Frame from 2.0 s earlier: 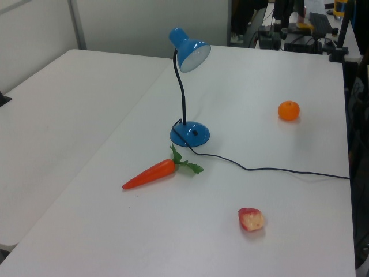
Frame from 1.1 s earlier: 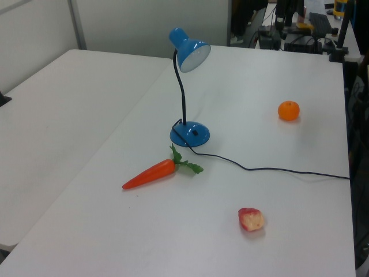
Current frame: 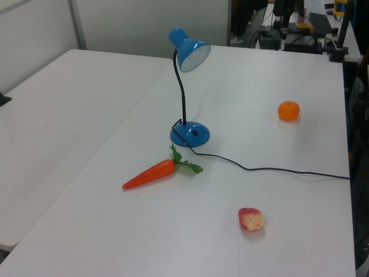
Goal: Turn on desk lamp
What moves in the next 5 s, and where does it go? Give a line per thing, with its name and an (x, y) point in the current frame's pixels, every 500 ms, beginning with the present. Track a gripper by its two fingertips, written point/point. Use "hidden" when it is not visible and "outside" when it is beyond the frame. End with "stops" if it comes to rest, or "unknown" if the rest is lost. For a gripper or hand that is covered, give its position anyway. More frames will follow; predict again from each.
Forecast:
gripper: (284, 28)/(277, 30) (281, 32)/(277, 33) (271, 42)/(271, 42) (257, 58)/(257, 58) (238, 81)/(238, 81) (226, 100)/(226, 100) (218, 113)/(218, 113) (209, 116)/(209, 116) (198, 121)/(198, 121) (195, 123)/(195, 124) (194, 128)/(194, 128)

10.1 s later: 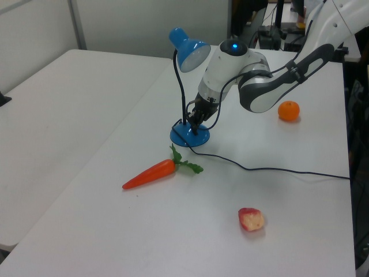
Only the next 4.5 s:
gripper: (193, 129)/(193, 129) (193, 130)/(193, 130) (193, 130)/(193, 130) (191, 130)/(191, 130) (193, 130)/(193, 130) (206, 121)/(206, 121) (232, 107)/(232, 107) (256, 80)/(256, 80) (270, 50)/(265, 56) (281, 33)/(274, 40)

